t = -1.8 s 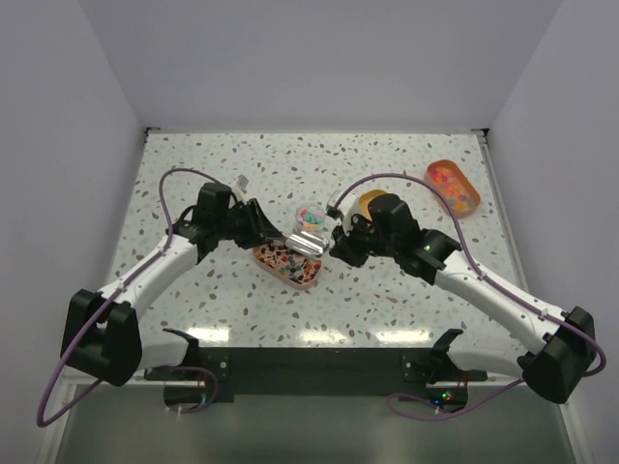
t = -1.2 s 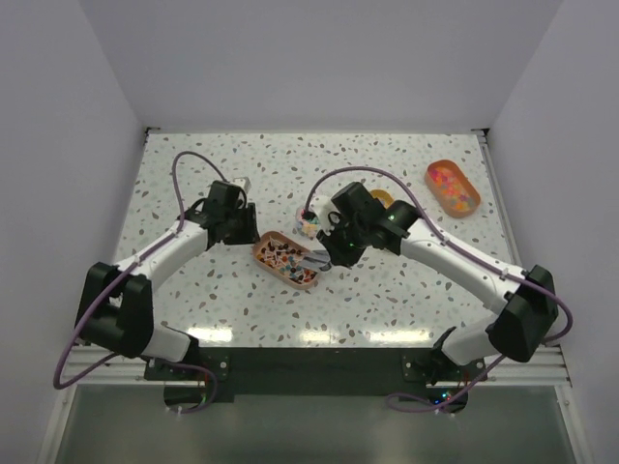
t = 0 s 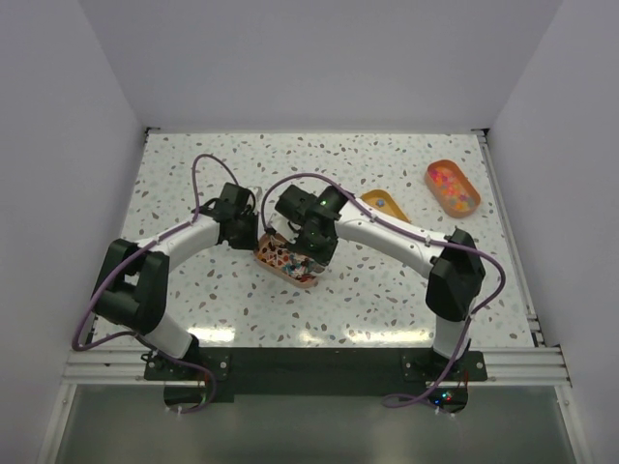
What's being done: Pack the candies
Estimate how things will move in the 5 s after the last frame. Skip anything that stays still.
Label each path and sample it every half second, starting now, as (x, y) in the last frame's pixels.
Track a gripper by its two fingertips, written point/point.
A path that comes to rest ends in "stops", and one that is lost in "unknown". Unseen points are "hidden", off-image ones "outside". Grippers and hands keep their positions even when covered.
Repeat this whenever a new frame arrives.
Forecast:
metal scoop: (309, 262) (293, 257) (291, 258) (291, 257) (295, 251) (296, 249) (312, 234) (324, 226) (321, 224) (318, 222) (315, 221)
robot's left gripper: (256, 248)/(258, 248) (257, 249)/(259, 249) (258, 249)/(260, 249) (257, 248)/(259, 248) (253, 248)/(255, 248) (251, 248)/(258, 248) (232, 229)/(254, 228) (213, 223)/(246, 220) (202, 220)/(237, 216) stops
robot's right gripper: (323, 263)/(324, 260) (307, 264)/(308, 261) (302, 269)/(304, 267) (303, 271)/(305, 269) (312, 265)/(314, 263) (315, 265)/(316, 263) (335, 250)/(337, 247) (349, 241)/(351, 239) (354, 236)/(355, 233) (354, 234)/(356, 231) (349, 230)/(350, 227)

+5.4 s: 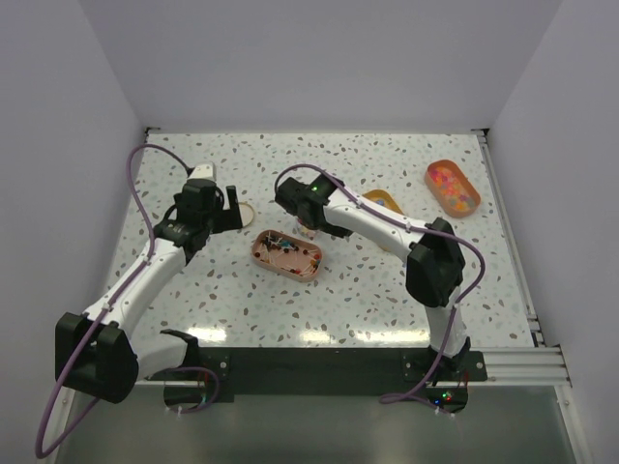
metal scoop: (315, 221) (316, 227) (312, 258) (309, 261) (300, 254) (295, 253) (292, 255) (293, 251) (292, 249) stops
robot's left gripper: (203, 220)/(236, 216) (223, 232)/(248, 231) (244, 249)/(258, 249) (252, 252)/(259, 252) (257, 252)/(262, 253) (260, 252)/(265, 252) (260, 252)/(264, 252) (264, 248)/(269, 248) (262, 251)/(267, 251) (261, 252)/(267, 253) (257, 249)/(270, 250)
robot's right gripper: (357, 223)/(359, 221) (349, 235)/(350, 232) (337, 265)/(338, 262) (334, 271)/(336, 269) (321, 265)/(322, 263) (316, 265)/(318, 263) (312, 270)/(313, 267) (312, 269)/(314, 267) (311, 270)/(313, 268) (310, 267)/(311, 265) (311, 261)/(312, 259)

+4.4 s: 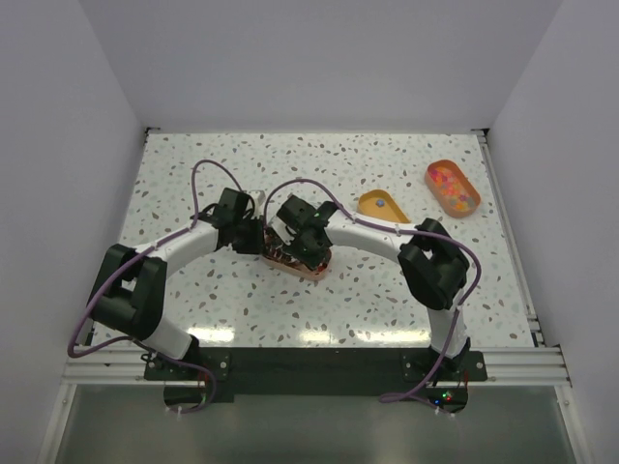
metal scoop: (293, 248) (295, 247) (298, 245) (307, 238) (313, 229) (318, 223) (320, 232) (318, 246) (275, 299) (246, 292) (239, 290)
robot's left gripper: (262, 253)/(267, 253) (259, 252)/(268, 252) (246, 228)/(269, 229) (220, 219)/(252, 218) (208, 215)/(242, 212) (207, 215)/(241, 212) (207, 215)/(240, 212) (205, 215)/(238, 211) (193, 216)/(226, 208) (185, 216)/(219, 206) (185, 216)/(219, 206)
robot's right gripper: (310, 268)/(312, 265) (311, 263)/(312, 261) (316, 261)/(317, 258) (331, 248)/(332, 246) (354, 231)/(355, 229) (357, 232)/(359, 230) (355, 225)/(357, 222) (343, 258)/(344, 255) (299, 309)/(300, 306) (266, 304)/(266, 301) (261, 307)/(266, 291)

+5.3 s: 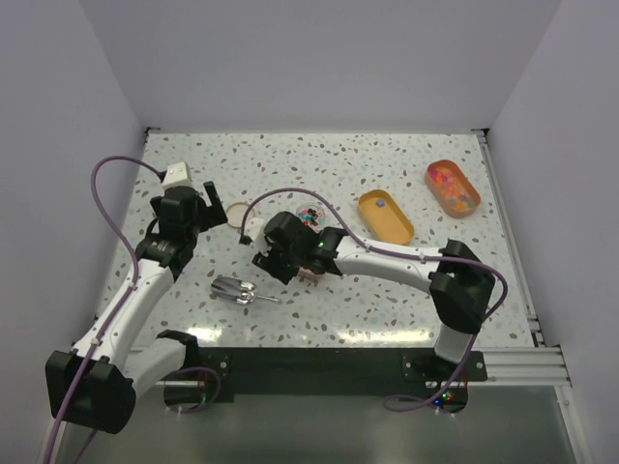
pink oval tray of lollipops: (295, 253) (295, 255) (299, 258) (306, 264) (305, 263) (304, 262) (305, 262) (336, 248) (390, 212) (414, 204) (422, 206)
robot's right gripper: (273, 274)/(279, 262) (290, 273)/(295, 266) (291, 271)/(293, 267) (318, 266)/(318, 266) (304, 276)/(309, 268) (293, 271)/(294, 268) (292, 275)/(292, 275) (313, 268)/(313, 268) (376, 217)/(376, 217) (405, 208)/(405, 208) (405, 212)/(406, 212)

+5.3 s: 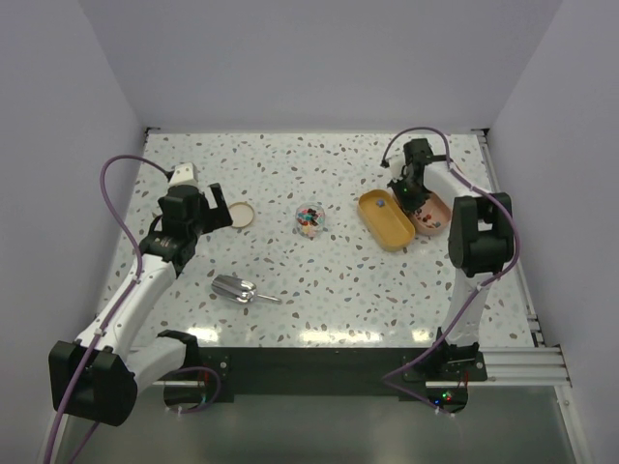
round gold jar lid: (241, 215) (241, 215) (241, 215) (241, 215) (241, 215) (240, 214) (250, 202) (270, 201) (287, 206) stops
robot's left gripper: (193, 217)/(226, 209) (195, 218)/(228, 211) (206, 227)/(237, 221) (238, 211)/(259, 211) (250, 209)/(256, 210) (254, 212)/(254, 212) (255, 204)/(255, 204) (279, 198)/(279, 198) (291, 199)/(291, 199) stops
robot's right gripper: (406, 214)/(406, 213) (404, 210)/(409, 208) (403, 179)/(424, 176) (384, 218)/(410, 217) (372, 236)/(397, 231) (371, 241)/(397, 236) (356, 234)/(377, 227) (308, 225)/(320, 217) (295, 211)/(300, 201) (294, 209)/(292, 203) (295, 209)/(292, 204)

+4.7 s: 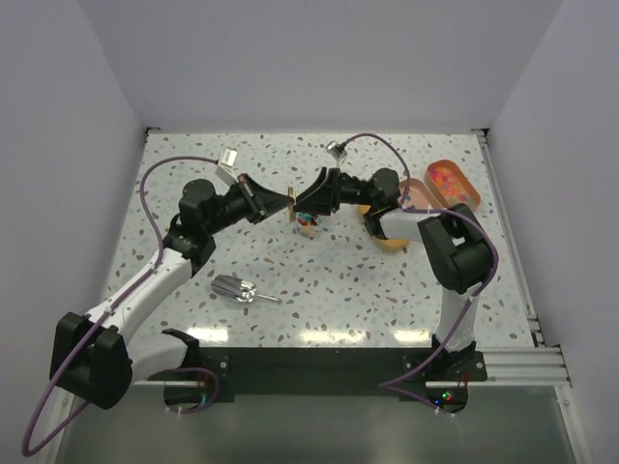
round gold jar lid: (291, 205) (292, 206) (292, 207) (292, 207) (294, 207) (295, 208) (295, 210) (301, 207) (311, 205) (315, 219) (313, 218)
robot's left gripper: (293, 199)/(293, 199) (294, 202)/(294, 202) (294, 202)/(294, 202) (294, 202)/(294, 202) (295, 202)/(295, 202) (295, 202)/(295, 202) (293, 205)/(296, 203) (257, 189)/(281, 184) (197, 197)/(234, 193) (188, 208)/(225, 205) (187, 208)/(225, 205)
robot's right gripper: (295, 208)/(292, 203) (295, 209)/(292, 204) (295, 210)/(292, 204) (295, 210)/(291, 204) (294, 210)/(291, 204) (295, 210)/(291, 204) (295, 212)/(291, 207) (293, 215)/(297, 204) (305, 212)/(323, 196) (305, 229)/(322, 209) (302, 224)/(319, 203)

